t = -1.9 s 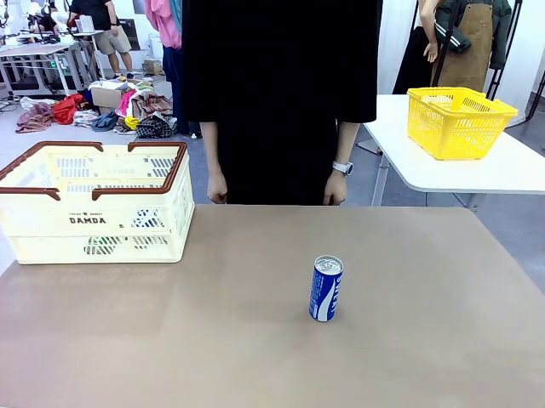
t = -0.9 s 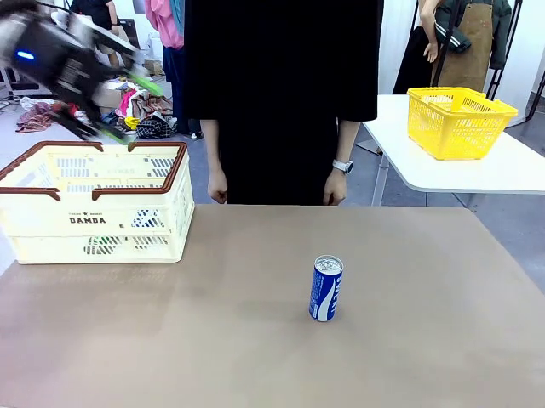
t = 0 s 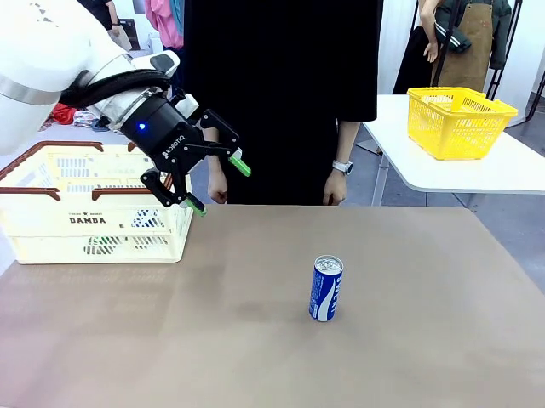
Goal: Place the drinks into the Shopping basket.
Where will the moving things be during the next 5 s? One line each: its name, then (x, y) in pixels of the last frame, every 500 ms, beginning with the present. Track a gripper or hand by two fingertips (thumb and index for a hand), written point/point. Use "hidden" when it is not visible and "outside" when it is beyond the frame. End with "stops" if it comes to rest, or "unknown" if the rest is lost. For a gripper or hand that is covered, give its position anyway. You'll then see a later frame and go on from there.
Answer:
blue Pocari Sweat can: (325, 288) (325, 288) (325, 288) (325, 288) (325, 288) (325, 288) (325, 288) (326, 289) (326, 289) (327, 286) (304, 242)
robot's left gripper: (248, 177)/(208, 212) (347, 225)/(288, 241) (354, 230)/(303, 233) (362, 227)/(312, 230) (354, 252)/(307, 253) (355, 284)/(308, 283) (351, 280)/(305, 281) (351, 280)/(309, 281) (342, 284)/(315, 284) (342, 280)/(314, 280) (327, 215)/(293, 213)

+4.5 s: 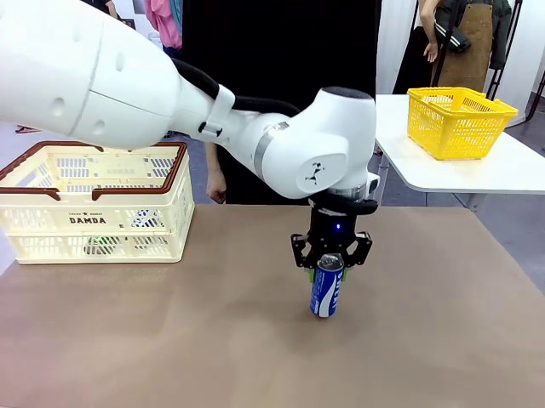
blue Pocari Sweat can: (327, 286) (304, 242) (293, 216) (243, 171) (91, 100) (40, 106) (28, 117) (47, 142) (60, 184) (69, 196) (78, 208)
human hand on the left: (224, 201)/(220, 203) (224, 201)/(220, 203) (224, 201)/(220, 203) (225, 201)/(220, 203) (225, 201)/(221, 203) (224, 201)/(220, 203) (223, 201)/(219, 203) (223, 200)/(219, 203) (223, 198)/(219, 201) (224, 193)/(220, 196) (226, 188)/(221, 191)
robot's left gripper: (342, 280)/(314, 280) (327, 215)/(293, 213) (311, 213)/(278, 210) (288, 170)/(256, 170) (101, 86)/(72, 95) (20, 99)/outside (30, 102)/(3, 115) (63, 138)/(38, 146) (72, 182)/(48, 187) (78, 191)/(55, 194) (86, 190)/(57, 193)

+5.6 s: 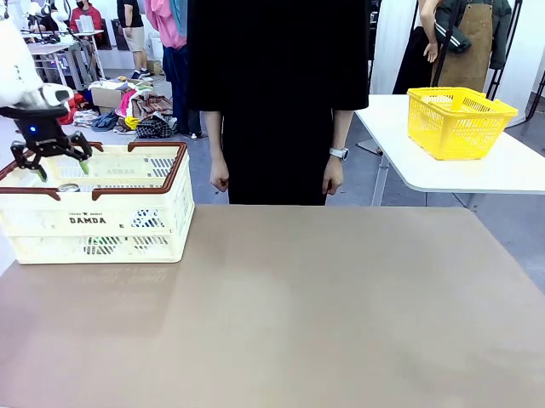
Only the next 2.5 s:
human hand on the left: (227, 188)/(223, 191) (229, 188)/(225, 191) (230, 191)/(226, 195) (230, 195)/(226, 199) (229, 198)/(225, 201) (228, 201)/(223, 203)
human hand on the right: (324, 192)/(330, 194) (323, 195)/(330, 197) (329, 196)/(336, 197) (330, 201)/(337, 203) stops
robot's left gripper: (86, 175)/(48, 181) (73, 115)/(45, 131) (16, 113)/(19, 153) outside outside outside

